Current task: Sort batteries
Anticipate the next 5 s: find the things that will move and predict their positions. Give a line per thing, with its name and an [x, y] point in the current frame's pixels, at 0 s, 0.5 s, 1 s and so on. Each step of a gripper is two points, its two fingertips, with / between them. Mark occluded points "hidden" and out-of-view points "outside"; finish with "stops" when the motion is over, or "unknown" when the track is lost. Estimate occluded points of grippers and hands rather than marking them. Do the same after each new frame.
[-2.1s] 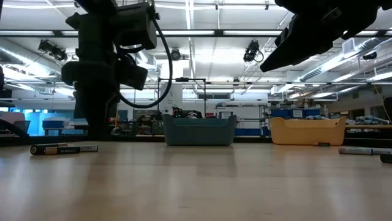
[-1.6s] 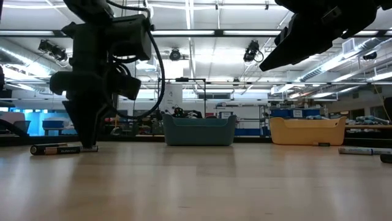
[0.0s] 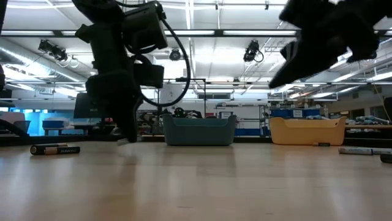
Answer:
black and silver battery: [129, 141] [219, 56] [232, 7] hidden hidden hidden [235, 35] [258, 66] hidden hidden hidden
robot's left gripper: [134, 140]/[134, 140] [224, 57]/[224, 55] outside outside [240, 3]/[240, 1] [240, 1]/outside outside [226, 10]/[227, 2] [218, 32]/[220, 27] [215, 44]/[217, 40] [214, 48]/[217, 44]
robot's right gripper: [271, 87]/[270, 87] [257, 63]/[257, 65] [236, 3]/[235, 15] [232, 4]/[232, 13] [231, 10]/[231, 14] [232, 8]/[232, 12] [231, 24]/[232, 28] [251, 69]/[253, 70] [289, 107]/[291, 107] [291, 137]/[293, 137] [286, 141]/[290, 141]

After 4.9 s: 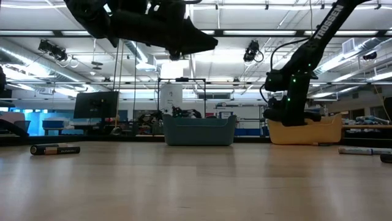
black and copper battery: [322, 144] [322, 144] [322, 144] [322, 144] [322, 144] [323, 144] [320, 145] [310, 141] [284, 121] [260, 60] hidden
robot's left gripper: [214, 47]/[217, 43] [215, 46]/[217, 43] [215, 45]/[217, 42] [215, 47]/[217, 44] [215, 47]/[217, 44] [215, 49]/[217, 46] [215, 49]/[217, 46] [215, 48]/[217, 45] [215, 48]/[217, 44] [219, 21]/[219, 15] [218, 2]/outside
robot's right gripper: [286, 142]/[289, 142] [286, 126]/[292, 126] [306, 105]/[306, 105] [320, 133]/[317, 132] [319, 142]/[316, 140] [322, 148]/[319, 146] [320, 148]/[319, 148] [310, 146]/[309, 146] [284, 131]/[283, 131] [253, 59]/[253, 60] outside

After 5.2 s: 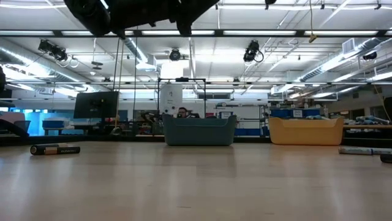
robot's left gripper: outside outside outside outside outside outside [217, 14]/[217, 13] [112, 19]/[110, 17] outside outside outside
robot's right gripper: outside outside outside outside outside outside outside [247, 8]/[247, 8] [250, 19]/[250, 19] stops

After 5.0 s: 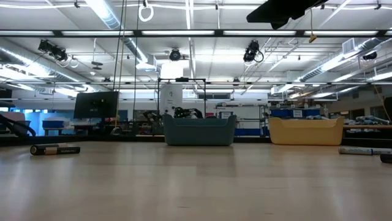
silver and blue battery: [356, 151] [356, 151] [356, 151] [356, 151] [356, 151] [356, 151] [356, 151] [356, 151] [357, 151] [357, 151] [338, 141]
robot's left gripper: outside outside outside outside [125, 54]/[125, 54] [179, 61]/[179, 61] [182, 57]/[182, 57] [183, 59]/[183, 59] stops
robot's right gripper: [248, 20]/[248, 20] [248, 20]/[248, 20] [247, 18]/[247, 19] [259, 21]/[258, 22] [282, 33]/[281, 34] [322, 97]/[322, 98] [354, 113]/[350, 116] [356, 137]/[353, 136] [342, 142]/[340, 141] [349, 160]/[346, 157] [331, 144]/[330, 144]

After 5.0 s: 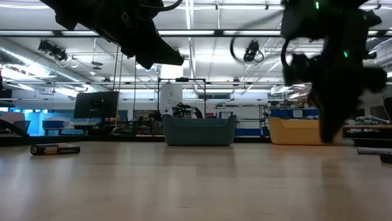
silver and blue battery: [338, 141] [299, 115] [288, 110] [284, 111] hidden hidden hidden hidden hidden hidden hidden
robot's right gripper: [331, 144]/[330, 144] [291, 114]/[291, 114] [276, 111]/[277, 111] [281, 115]/[283, 115] [287, 138]/[289, 138] [288, 141]/[289, 141] [284, 129]/[289, 129] [290, 90]/[290, 91] [340, 91]/[339, 93] outside outside

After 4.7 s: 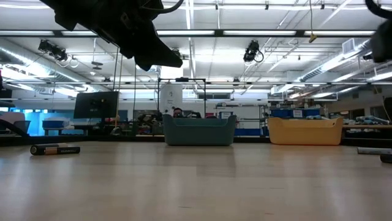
silver and blue battery: hidden [384, 161] [353, 161] [340, 161] [331, 161] [343, 161] [360, 161] [377, 161] [391, 161] hidden hidden
black and copper battery: [390, 158] [386, 158] [364, 159] [367, 159] [372, 159] [384, 159] [390, 159] hidden hidden hidden hidden
dark battery: hidden hidden hidden hidden hidden hidden [278, 92] [242, 101] [206, 110] hidden hidden
robot's left gripper: [181, 64]/[181, 64] [181, 65]/[181, 65] [181, 65]/[181, 65] [182, 72]/[182, 72] [185, 79]/[185, 79] [186, 79]/[186, 79] [189, 72]/[189, 72] [185, 71]/[185, 71] [178, 61]/[178, 60] [177, 62]/[177, 62] [176, 64]/[176, 64]
robot's right gripper: outside outside outside outside/[391, 146] outside outside [310, 99]/[304, 99] [218, 85]/[222, 88] [204, 117]/[207, 117] [205, 131]/[208, 130] [206, 129]/[208, 129]

